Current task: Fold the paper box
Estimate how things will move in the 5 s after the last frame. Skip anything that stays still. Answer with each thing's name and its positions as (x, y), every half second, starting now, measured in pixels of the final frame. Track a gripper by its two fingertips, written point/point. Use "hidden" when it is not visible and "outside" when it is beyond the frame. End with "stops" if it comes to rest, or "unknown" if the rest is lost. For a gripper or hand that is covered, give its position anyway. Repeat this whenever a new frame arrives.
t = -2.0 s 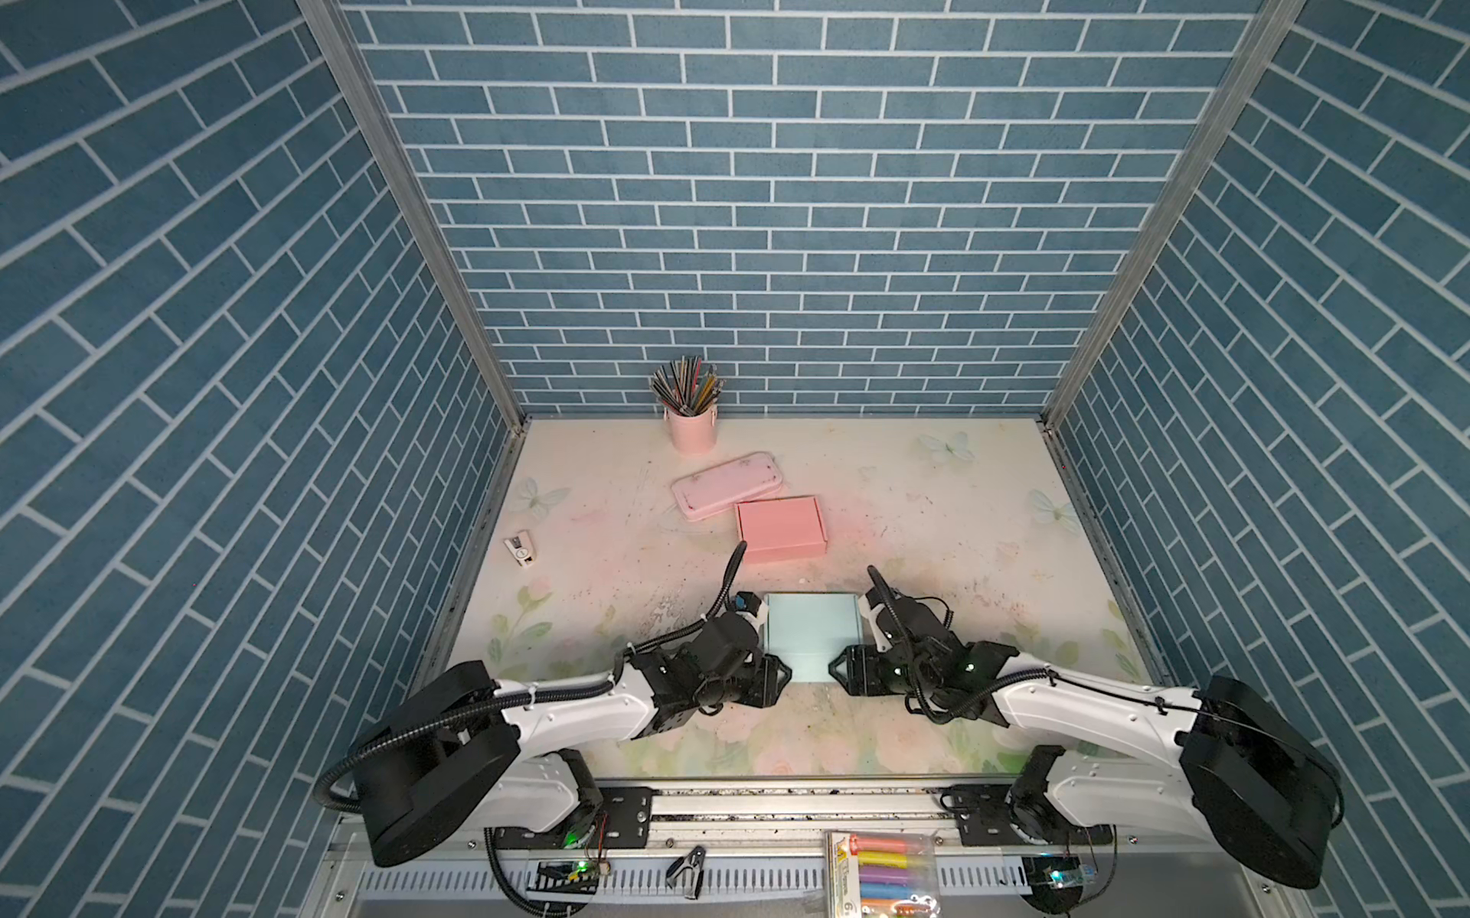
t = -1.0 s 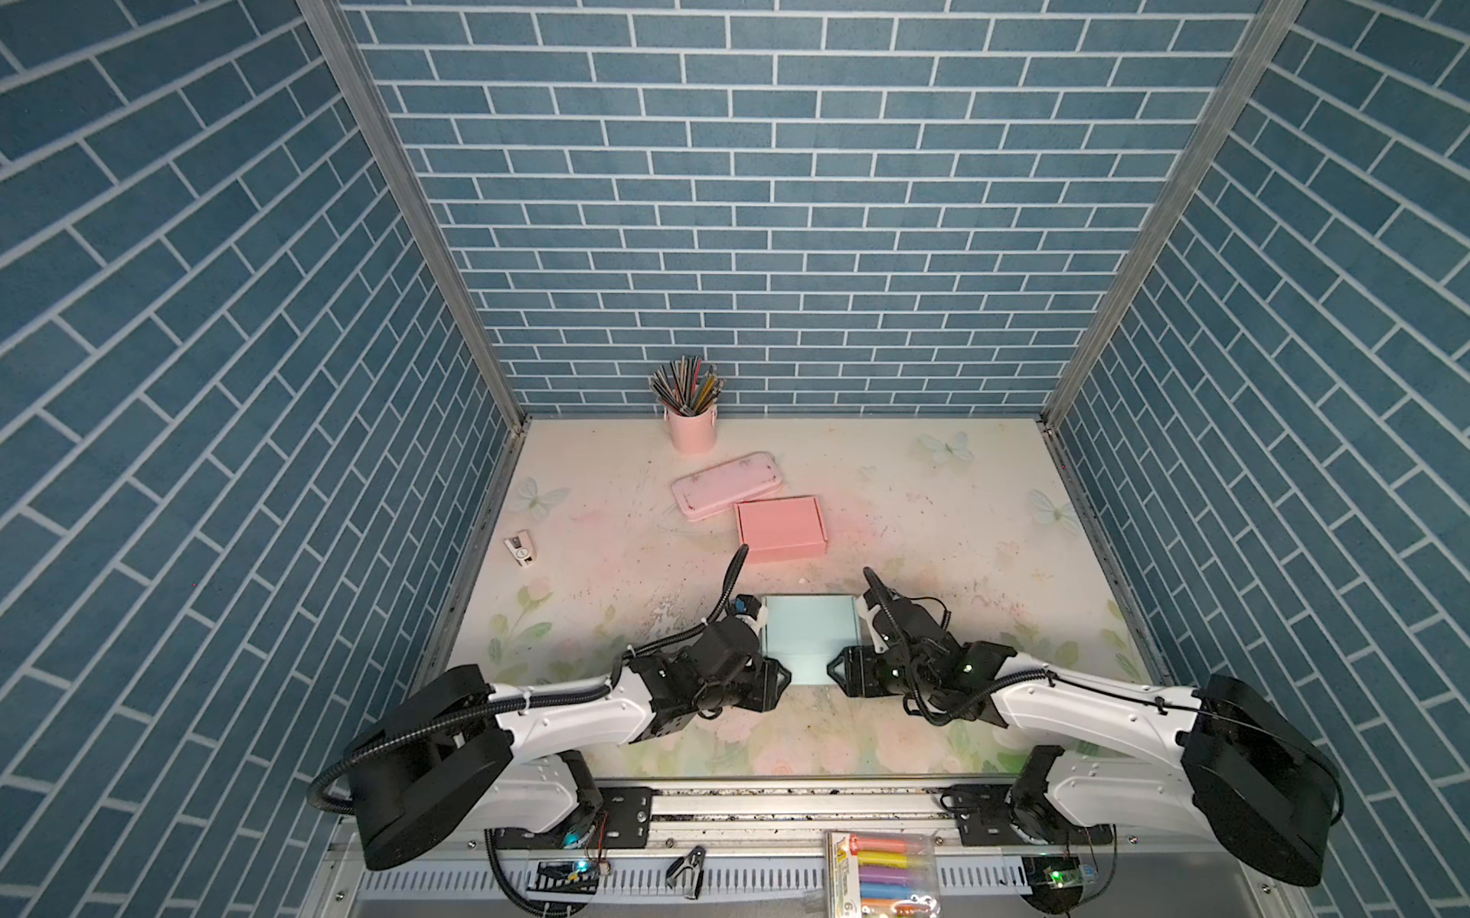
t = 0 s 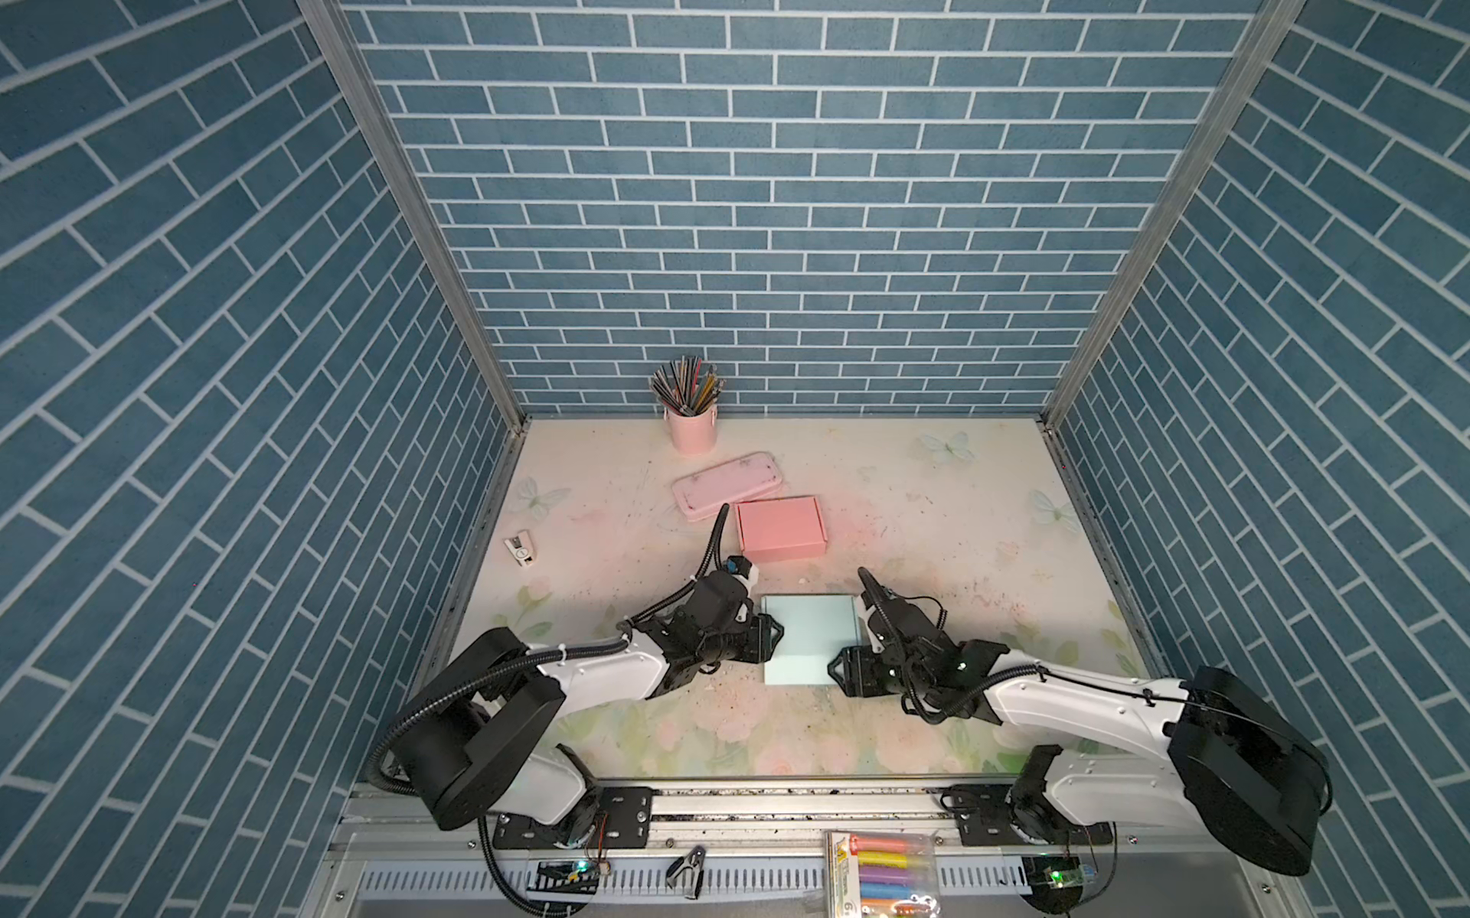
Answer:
robot's left gripper: (756, 628)/(781, 631) (761, 626)/(784, 628) (761, 626)/(784, 628) (761, 626)/(783, 629) (761, 625)/(784, 628) (745, 631)/(771, 634) (758, 577)/(787, 582) (771, 586)/(797, 590) (782, 624)/(807, 631) (781, 649)/(807, 656) (780, 651)/(806, 657)

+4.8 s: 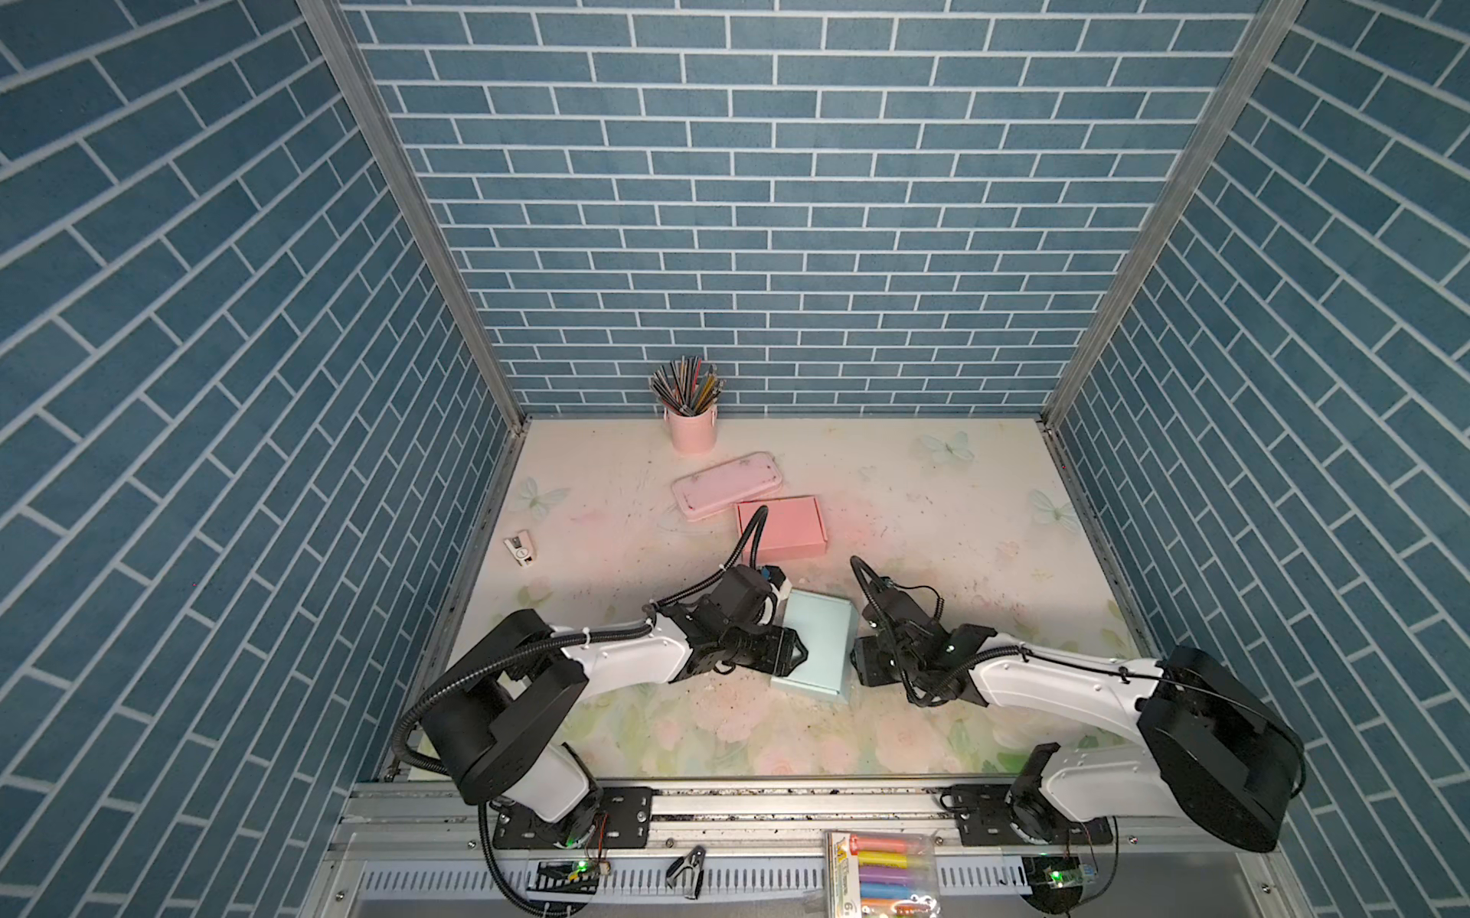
robot's left gripper: (781, 651)/(807, 657) (778, 653)/(805, 659) (763, 656)/(790, 661) (765, 677)/(791, 682) (772, 691)/(797, 695) (775, 697)/(800, 699) (772, 697)/(798, 700) (744, 657)/(778, 660) (763, 637)/(793, 639) stops
robot's right gripper: (851, 659)/(877, 655) (842, 652)/(868, 648) (849, 665)/(874, 661) (848, 677)/(872, 673) (840, 678)/(862, 674) (837, 681)/(858, 677) (837, 684)/(858, 679) (863, 660)/(882, 660) (843, 619)/(860, 618) (834, 621)/(849, 620) (827, 624)/(842, 622)

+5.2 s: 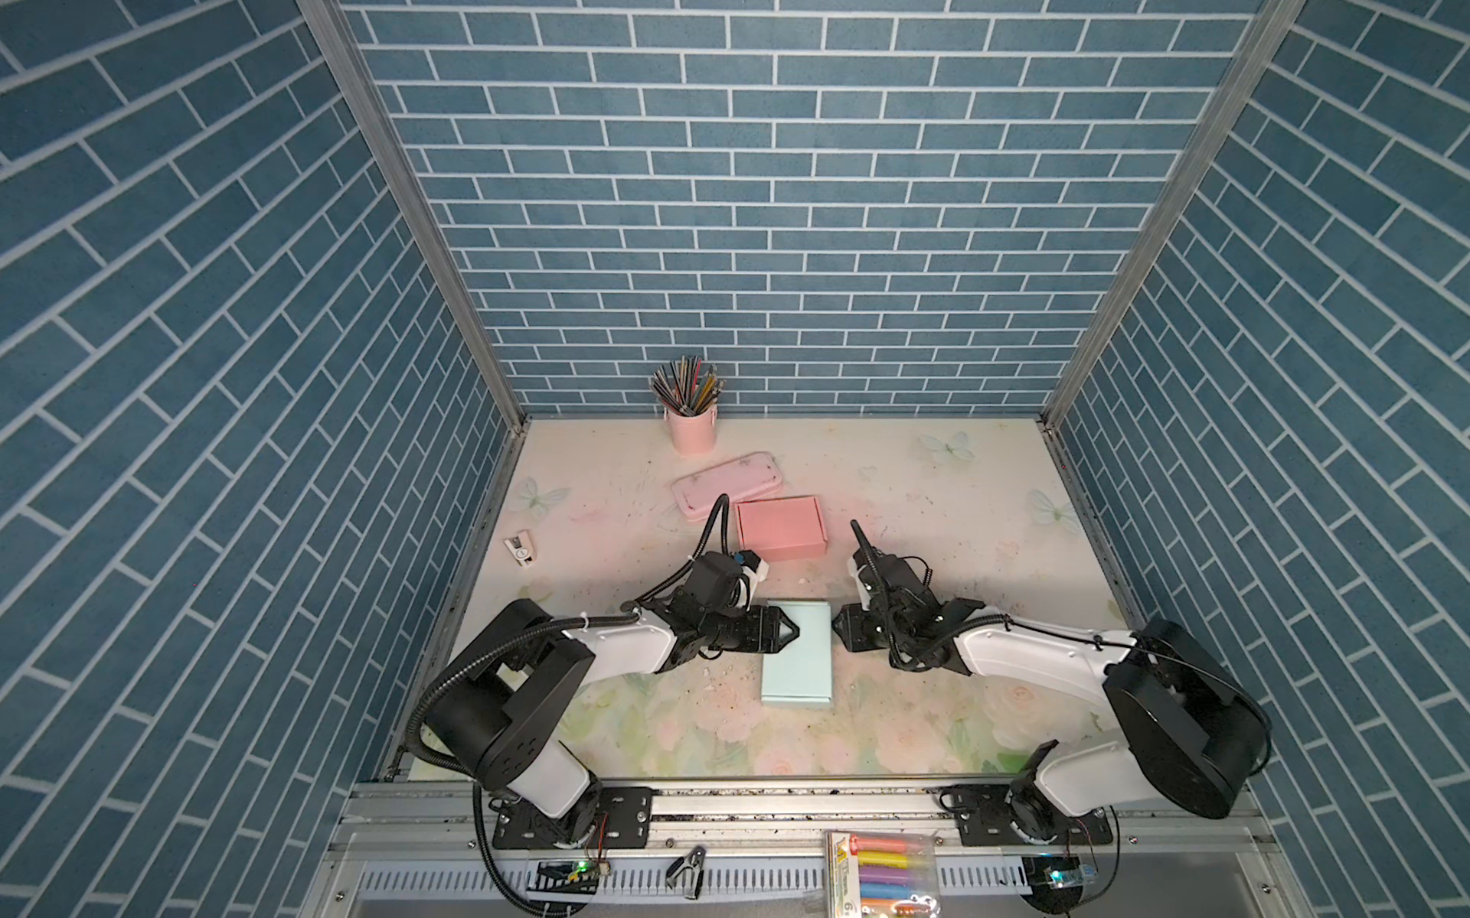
light blue paper box: (797, 652) (799, 654) (799, 654) (800, 655) (802, 655) (806, 652) (806, 644) (792, 623) stops
robot's left gripper: (768, 632)/(798, 633) (757, 630)/(790, 635) (770, 704)/(804, 722) (782, 707)/(817, 725) (770, 691)/(804, 701) (759, 668)/(794, 673) (758, 645)/(792, 649) (745, 619)/(778, 620) (744, 618)/(777, 619) (739, 611)/(779, 611) (710, 594)/(754, 599)
robot's right gripper: (834, 625)/(851, 623) (827, 609)/(854, 601) (783, 599)/(806, 588) (778, 604)/(798, 593) (789, 614)/(810, 605) (819, 633)/(842, 626) (825, 635)/(849, 630) (810, 609)/(834, 606) (809, 605)/(833, 602) (812, 599)/(849, 595) (852, 574)/(899, 564)

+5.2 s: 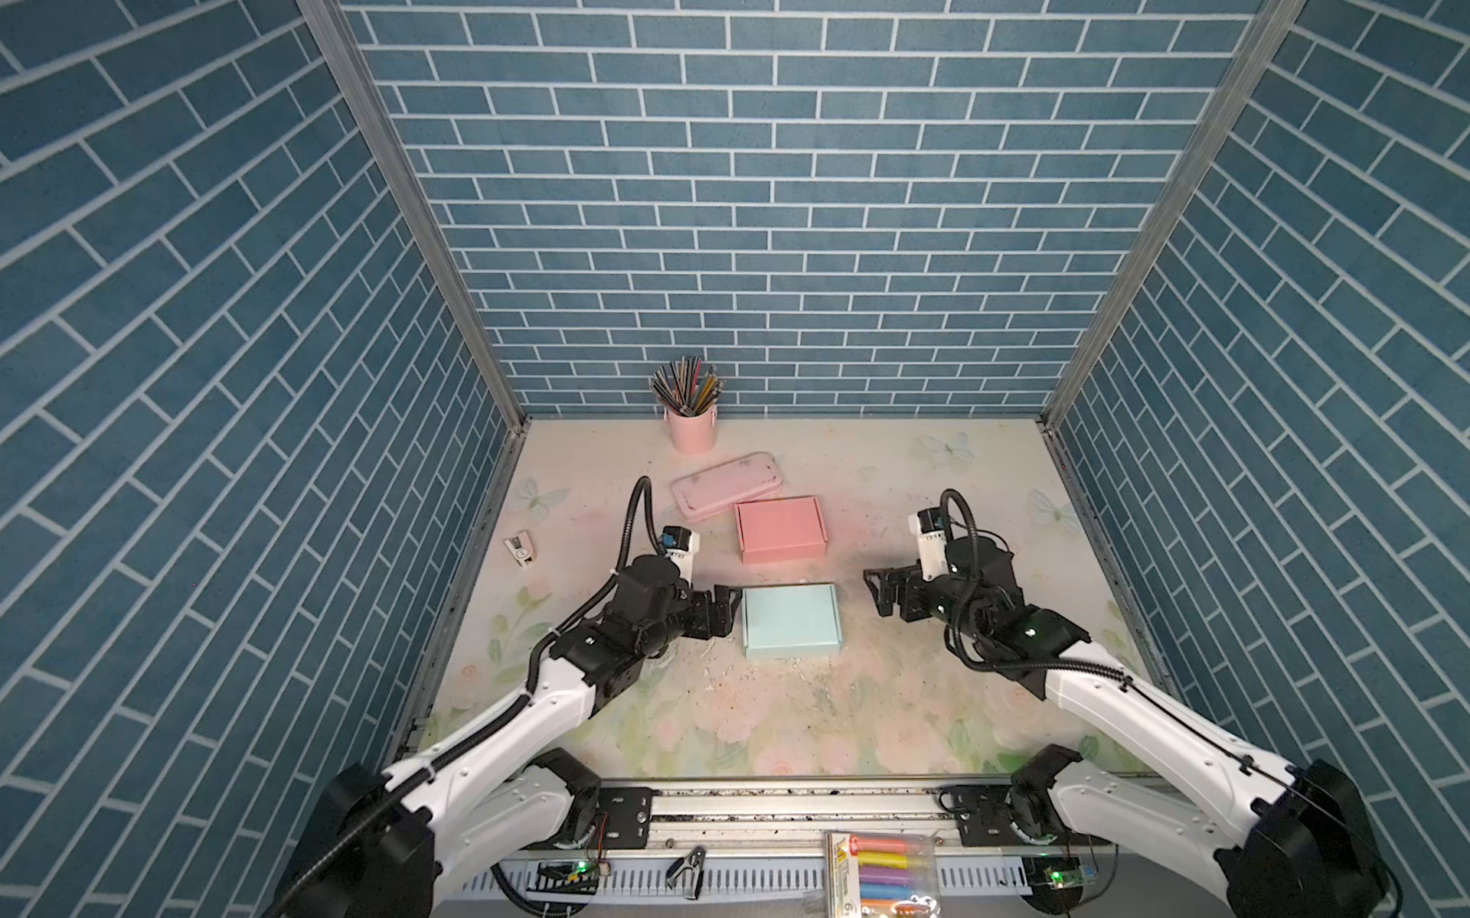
robot's left gripper: (694, 587)/(739, 592) (604, 585)/(659, 574) (551, 579)/(611, 566) (549, 605)/(606, 592) (551, 598)/(606, 585) (549, 579)/(603, 566) (555, 550)/(607, 538) stops
robot's right gripper: (867, 572)/(917, 563) (918, 570)/(975, 565) (971, 583)/(1037, 587) (986, 592)/(1051, 601) (996, 591)/(1058, 604) (1002, 576)/(1062, 590) (1003, 557)/(1062, 571) (998, 548)/(1054, 559) (992, 543)/(1048, 554) stops

